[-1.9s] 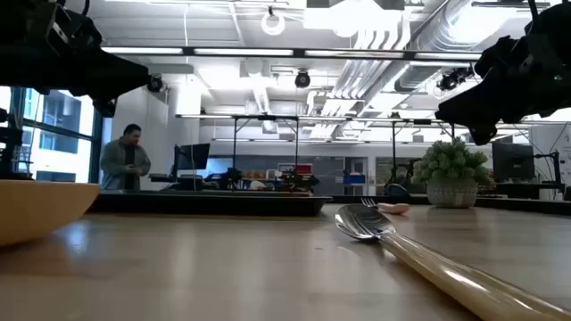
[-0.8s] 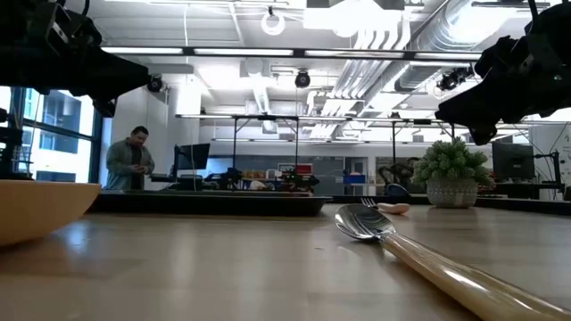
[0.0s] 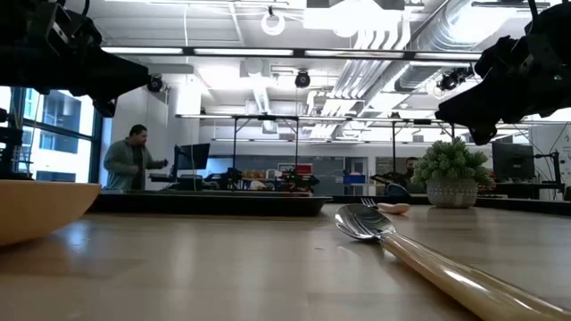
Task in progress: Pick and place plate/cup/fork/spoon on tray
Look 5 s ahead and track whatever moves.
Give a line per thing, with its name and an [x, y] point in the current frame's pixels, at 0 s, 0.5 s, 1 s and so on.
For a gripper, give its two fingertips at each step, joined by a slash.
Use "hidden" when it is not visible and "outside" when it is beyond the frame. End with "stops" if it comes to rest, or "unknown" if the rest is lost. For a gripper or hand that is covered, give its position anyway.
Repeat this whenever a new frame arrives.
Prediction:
robot's right gripper: [439, 109]/[436, 115] [439, 109]/[436, 115] [439, 109]/[436, 115] [439, 109]/[436, 115] [439, 108]/[435, 115] [433, 33]/[430, 42] outside outside [389, 43]/[395, 48] [370, 101]/[378, 104] [370, 155]/[378, 156]

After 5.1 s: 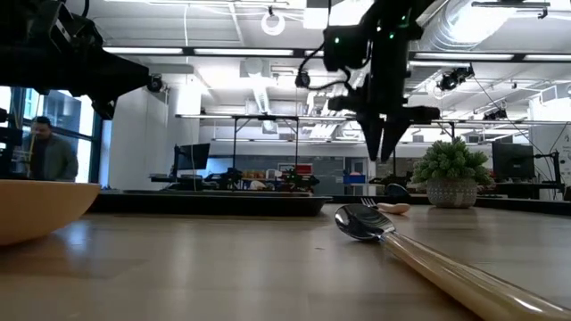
fork with pink handle: [386, 207] [386, 207] [386, 207] [387, 207] [388, 207] [390, 207] [370, 188] [321, 156] [292, 126] [305, 111] [300, 136]
robot's right gripper: [372, 164]/[380, 164] [377, 186]/[386, 186] [373, 201]/[389, 202] [374, 209]/[389, 210] [380, 216]/[389, 216] [382, 212]/[385, 212] [362, 192]/[364, 193] [309, 152]/[311, 153] [286, 119]/[287, 121] [302, 112]/[303, 113] [294, 138]/[296, 138]

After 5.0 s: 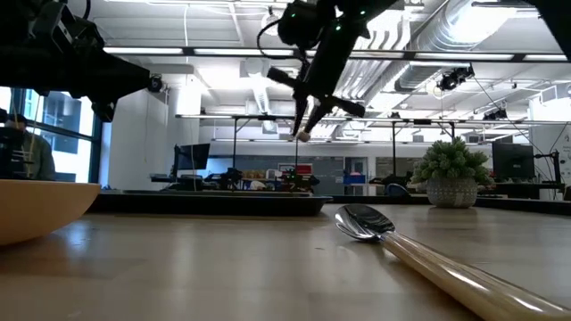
fork with pink handle: [300, 136] [297, 173] [298, 181] [299, 190] [300, 198] stops
robot's right gripper: [294, 138]/[296, 138] [291, 173]/[294, 174] [287, 198]/[290, 199] [287, 201]/[291, 202] [286, 201]/[293, 202] [285, 200]/[296, 203] [289, 172]/[299, 174] [289, 112]/[298, 113] [342, 75]/[351, 76] [369, 88]/[378, 92] [355, 111]/[366, 118]

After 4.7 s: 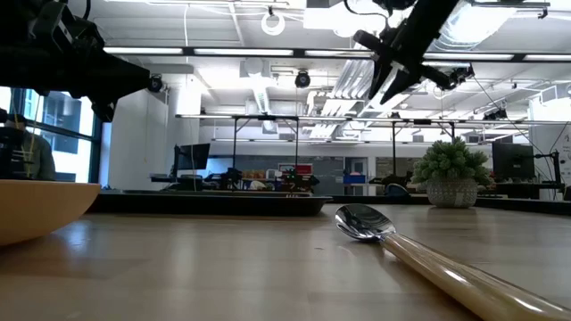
robot's right gripper: [368, 101]/[377, 106] [344, 119]/[357, 128] [327, 153]/[342, 161] [302, 125]/[315, 134] [310, 149]/[324, 155] [313, 177]/[328, 182] [313, 194]/[329, 197] [312, 199]/[327, 202] [314, 200]/[324, 202] [315, 200]/[323, 202] [324, 202]/[328, 203]

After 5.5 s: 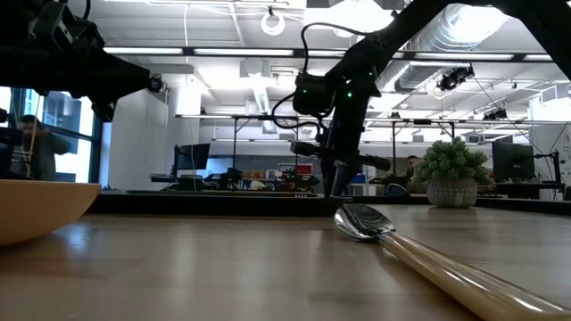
fork with pink handle: [310, 199] [325, 199] [335, 200] [341, 200] [352, 200] [373, 200] stops
black tray: [208, 204] [222, 205] [232, 205] [237, 205] [249, 205] [274, 206] [286, 205] stops
robot's left gripper: [154, 82]/[152, 77] [154, 82]/[151, 77] [154, 82]/[151, 77] [154, 82]/[151, 77] [154, 82]/[151, 77] [154, 82]/[152, 77] [154, 82]/[152, 77] [154, 82]/[152, 77] [154, 83]/[152, 76] [155, 83]/[154, 76] [157, 66]/[156, 58]
robot's right gripper: [331, 204]/[335, 205] [350, 201]/[353, 201] [359, 201]/[363, 201] [366, 201]/[368, 201] [376, 201]/[378, 201] [406, 196]/[409, 196] [399, 200]/[401, 200] [398, 200]/[401, 200] [392, 198]/[406, 200] [380, 172]/[397, 177] [338, 106]/[350, 118]

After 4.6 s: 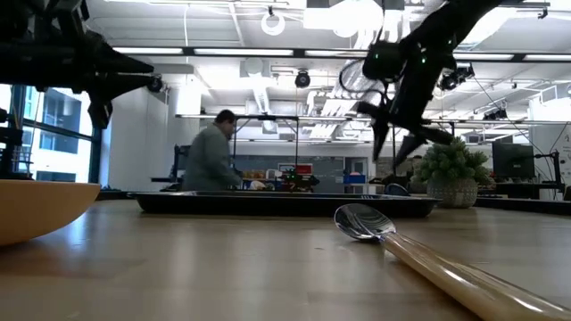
orange plate: [37, 210] [37, 210] [37, 210] [37, 210] [37, 210] [37, 210] [37, 210] [37, 210] [37, 210] [48, 205] [74, 193]
robot's left gripper: [156, 80]/[155, 72] [156, 65]/[155, 57] [144, 11]/outside outside [87, 36]/[75, 17] [67, 69]/[51, 53] [41, 98]/[19, 85] [38, 148]/[16, 145] [37, 179]/[15, 180] [30, 205]/[7, 210] [8, 211]/[5, 211]
robot's right gripper: [372, 163]/[388, 170] [331, 92]/[342, 106] [316, 52]/[326, 71] [312, 31]/[321, 52] [307, 21]/[314, 42] [306, 13]/[312, 37] [306, 13]/[312, 37] stops

